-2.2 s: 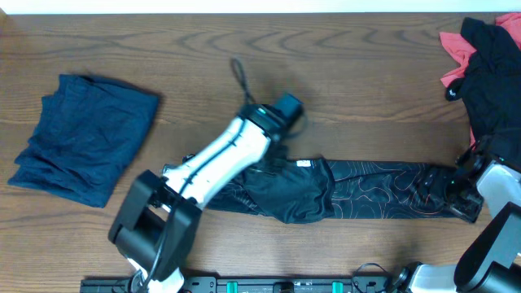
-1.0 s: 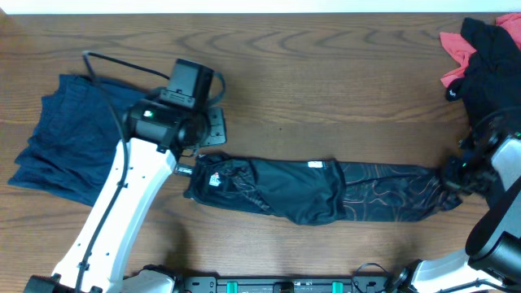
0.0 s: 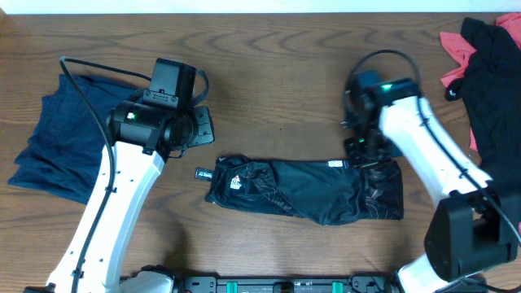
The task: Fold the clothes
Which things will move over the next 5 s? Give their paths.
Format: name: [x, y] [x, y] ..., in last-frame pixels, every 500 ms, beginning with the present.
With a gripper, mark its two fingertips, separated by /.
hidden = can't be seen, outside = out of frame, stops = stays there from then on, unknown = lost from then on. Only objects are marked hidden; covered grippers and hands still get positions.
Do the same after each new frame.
robot's left gripper: [190, 130]/[205, 127] [189, 134]/[205, 131] [190, 139]/[206, 136] [190, 139]/[206, 136] [190, 139]/[206, 136] [190, 139]/[206, 136] [190, 139]/[206, 136] [190, 139]/[206, 136] [184, 140]/[213, 135] [201, 160]/[232, 158] [214, 176]/[242, 174]
robot's right gripper: [363, 170]/[369, 168] [339, 178]/[364, 170] [359, 187]/[385, 183] [349, 203]/[361, 202] [355, 197]/[365, 197] [355, 191]/[375, 191] [359, 198]/[360, 198] [328, 209]/[334, 207] [318, 194]/[333, 187] [330, 170]/[368, 159] [331, 170]/[370, 159]

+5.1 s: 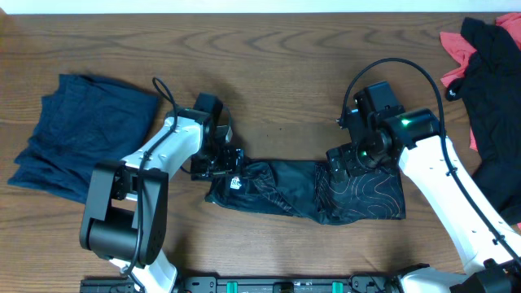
black line-patterned garment: [310, 190] [308, 189] [287, 184] [240, 168] [261, 174] [264, 174] [264, 174] [264, 174] [272, 175] [283, 176] [284, 176]
robot's left gripper: [215, 177]/[243, 176] [233, 176]/[245, 176] [212, 165]/[213, 165] [198, 130]/[199, 130] [274, 166]/[279, 168] [246, 144]/[270, 149] [193, 128]/[220, 124] [179, 130]/[206, 124] [179, 134]/[206, 128] [191, 128]/[218, 123] [221, 119]/[245, 120]
robot's right gripper: [331, 170]/[370, 159] [333, 170]/[372, 159] [347, 165]/[388, 159] [355, 163]/[397, 159] [355, 163]/[397, 159] [344, 165]/[384, 159] [285, 193]/[313, 174] [281, 202]/[287, 198] [318, 178]/[318, 178] [329, 191]/[337, 189] [326, 198]/[334, 197]

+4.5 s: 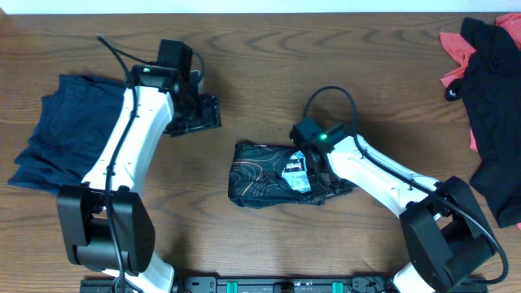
black line-patterned garment: [284, 176] [284, 176] [284, 177] [280, 179] [277, 181] [277, 181] [278, 182] [231, 130] [160, 113] [102, 109] [91, 116]
robot's left gripper: [193, 127]/[220, 122] [222, 120]/[246, 121] [231, 144]/[249, 146] [216, 175]/[233, 175] [212, 149]/[245, 146] [251, 138]/[277, 147] [281, 158]/[287, 160] [236, 109]/[237, 109] [123, 74]/[124, 73] [59, 91]/[60, 90] [14, 133]/[34, 103]
robot's right gripper: [331, 192]/[339, 190] [323, 198]/[331, 197] [298, 191]/[307, 190] [321, 179]/[331, 179] [336, 161]/[355, 161] [339, 167]/[360, 167] [339, 168]/[360, 168] [341, 170]/[362, 170] stops

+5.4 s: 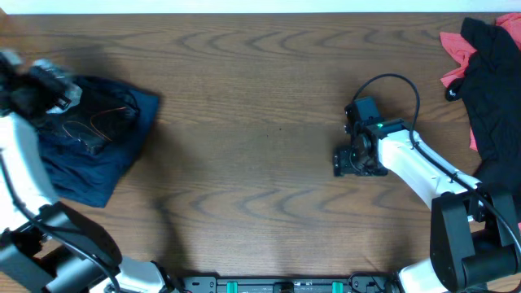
robot's left gripper: [56, 95]/[77, 71] [156, 110]/[194, 103] [129, 129]/[177, 126] [122, 174]/[173, 173] [131, 193]/[178, 192] [131, 194]/[178, 192] [131, 194]/[178, 192] [131, 194]/[178, 192] [131, 194]/[178, 192] [135, 188]/[180, 186] [140, 165]/[182, 164]
robot's right gripper: [337, 168]/[366, 168] [338, 131]/[374, 135] [370, 116]/[417, 117] [401, 150]/[454, 154] [398, 175]/[450, 178] [408, 162]/[460, 165] [387, 159]/[434, 162] [384, 161]/[430, 163] stops

